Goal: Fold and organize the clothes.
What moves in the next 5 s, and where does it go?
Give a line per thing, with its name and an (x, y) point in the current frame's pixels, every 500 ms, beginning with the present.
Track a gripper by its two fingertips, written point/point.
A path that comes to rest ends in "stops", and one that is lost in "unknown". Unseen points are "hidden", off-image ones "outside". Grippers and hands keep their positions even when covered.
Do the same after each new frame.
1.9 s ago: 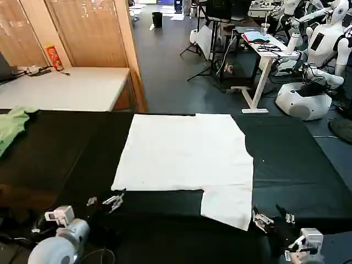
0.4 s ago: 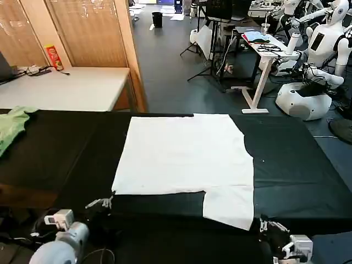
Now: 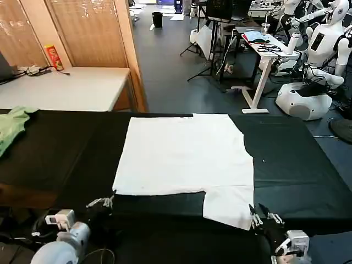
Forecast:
white T-shirt: (188, 160) (188, 160) (188, 162) (187, 165) (187, 157) (188, 151) (186, 150) (186, 150) (185, 155) (184, 160) (183, 164)
robot's left gripper: (117, 191)/(117, 191) (116, 192)/(116, 192) (114, 191)/(114, 191) (107, 188)/(107, 188) (117, 169)/(117, 169) (120, 160)/(120, 160) (111, 153)/(128, 153) (109, 159)/(126, 159) (117, 167)/(117, 167) (115, 177)/(115, 177) (96, 188)/(116, 188)
robot's right gripper: (243, 206)/(264, 205) (248, 208)/(250, 208) (253, 210)/(255, 210) (258, 198)/(259, 198) (257, 168)/(258, 168) (249, 156)/(250, 156) (236, 161)/(253, 160) (241, 171)/(257, 169) (246, 179)/(247, 179) (253, 187)/(254, 187) (245, 201)/(264, 197)

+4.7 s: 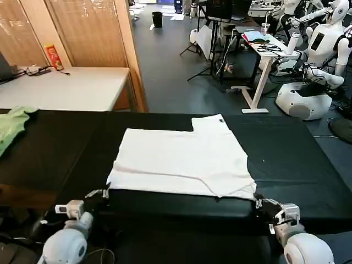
white T-shirt: (184, 162) (182, 166) (181, 170) (181, 170) (181, 170) (181, 170) (181, 170) (180, 169) (179, 168) (176, 172) (175, 177)
robot's left gripper: (112, 183)/(112, 183) (91, 189)/(112, 189) (90, 165)/(109, 164) (105, 134)/(121, 133) (113, 134)/(127, 132) (116, 135)/(130, 134) (124, 134)/(125, 134) (125, 134)/(125, 134) (120, 127)/(120, 127) (110, 137)/(110, 137) (107, 154)/(107, 154)
robot's right gripper: (254, 193)/(255, 193) (246, 201)/(266, 197) (250, 151)/(270, 149) (232, 125)/(248, 124) (224, 126)/(238, 126) (218, 130)/(232, 130) (222, 132)/(223, 132) (223, 129)/(223, 129) (227, 120)/(227, 120) (232, 134)/(232, 134) (235, 158)/(235, 158)

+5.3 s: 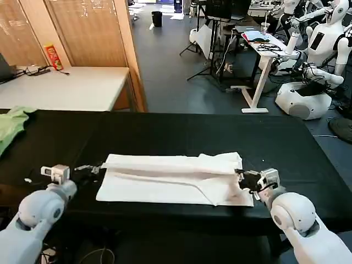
white T-shirt: (174, 179) (175, 180) (175, 181) (175, 181) (175, 180) (175, 179) (175, 180) (175, 180) (163, 179) (144, 179) (141, 177)
robot's left gripper: (105, 161)/(105, 161) (97, 172)/(114, 175) (95, 160)/(113, 161) (104, 158)/(120, 156) (114, 161)/(116, 161) (106, 155)/(122, 153) (98, 152)/(114, 150) (101, 171)/(117, 168) (112, 174)/(112, 174) (92, 168)/(92, 168) (81, 163)/(81, 163)
robot's right gripper: (236, 167)/(236, 167) (229, 176)/(246, 170) (234, 164)/(252, 160) (231, 152)/(247, 152) (234, 154)/(238, 154) (229, 155)/(245, 155) (233, 153)/(250, 153) (235, 153)/(253, 153) (235, 152)/(254, 151) (237, 152)/(256, 152) (235, 155)/(255, 154)

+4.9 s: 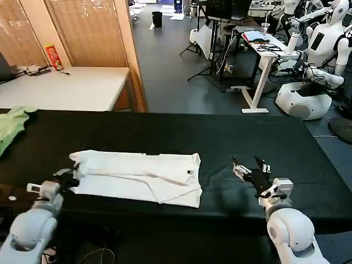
white T-shirt: (137, 177) (156, 178) (162, 179) (163, 180) (163, 180) (163, 180) (163, 180) (163, 180) (163, 180) (162, 179) (113, 169)
robot's left gripper: (72, 161)/(72, 161) (138, 166)/(138, 166) (175, 167)/(175, 167) (178, 164)/(196, 167) (186, 171)/(204, 172) (144, 158)/(163, 162) (135, 161)/(154, 165) (132, 160)/(150, 163) (131, 169)/(143, 166) (136, 170)/(136, 170) (109, 158)/(109, 158)
robot's right gripper: (236, 154)/(255, 153) (240, 157)/(260, 156) (240, 159)/(259, 159) (238, 160)/(258, 160) (223, 161)/(242, 159) (182, 168)/(198, 160) (179, 168)/(195, 160) (209, 156)/(227, 153) (212, 156)/(231, 153) (213, 156)/(232, 153) (216, 157)/(235, 155)

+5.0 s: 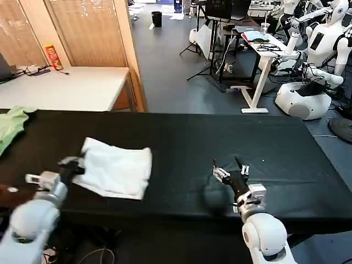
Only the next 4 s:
white T-shirt: (113, 169) (80, 150) (118, 172) (119, 172) (119, 172) (147, 165) (158, 163) (163, 163) (163, 163)
robot's left gripper: (109, 158)/(109, 158) (68, 131)/(68, 131) (133, 157)/(152, 162) (143, 144)/(163, 152) (131, 146)/(151, 154) (125, 150)/(146, 157) (124, 155)/(144, 161) (124, 157)/(144, 162) (120, 182)/(141, 186)
robot's right gripper: (216, 157)/(235, 155) (212, 158)/(231, 156) (209, 165)/(228, 162) (178, 172)/(195, 169) (157, 172)/(158, 172) (167, 162)/(167, 161) (194, 151)/(209, 147) (213, 152)/(231, 147) (243, 175)/(267, 173)

